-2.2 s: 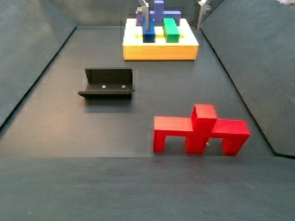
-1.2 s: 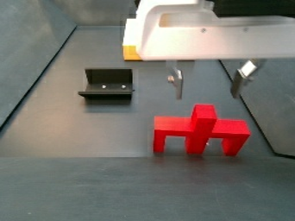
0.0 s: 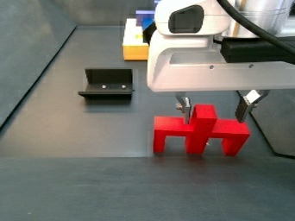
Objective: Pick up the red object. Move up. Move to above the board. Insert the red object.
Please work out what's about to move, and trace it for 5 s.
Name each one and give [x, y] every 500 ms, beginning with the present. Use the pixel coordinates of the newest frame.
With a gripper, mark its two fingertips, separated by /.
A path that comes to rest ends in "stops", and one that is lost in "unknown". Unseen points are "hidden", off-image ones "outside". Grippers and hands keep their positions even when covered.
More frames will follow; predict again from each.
red three-legged block: [201, 130] [209, 129] [212, 128] [210, 128] [213, 111] [232, 54] [232, 8] [191, 2] hidden hidden hidden
gripper: [186, 118]/[236, 118] [198, 117]/[220, 116] [200, 116]/[223, 116] [198, 115]/[222, 115] [197, 100]/[222, 100] [222, 24]/[257, 24] outside outside outside outside outside

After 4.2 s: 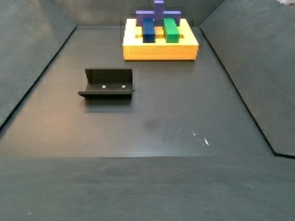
red three-legged block: hidden hidden hidden hidden [162, 10] [162, 15] [162, 19] [161, 20] stops
gripper: outside outside outside outside outside [155, 1]/[168, 2] [155, 7]/[168, 8] stops

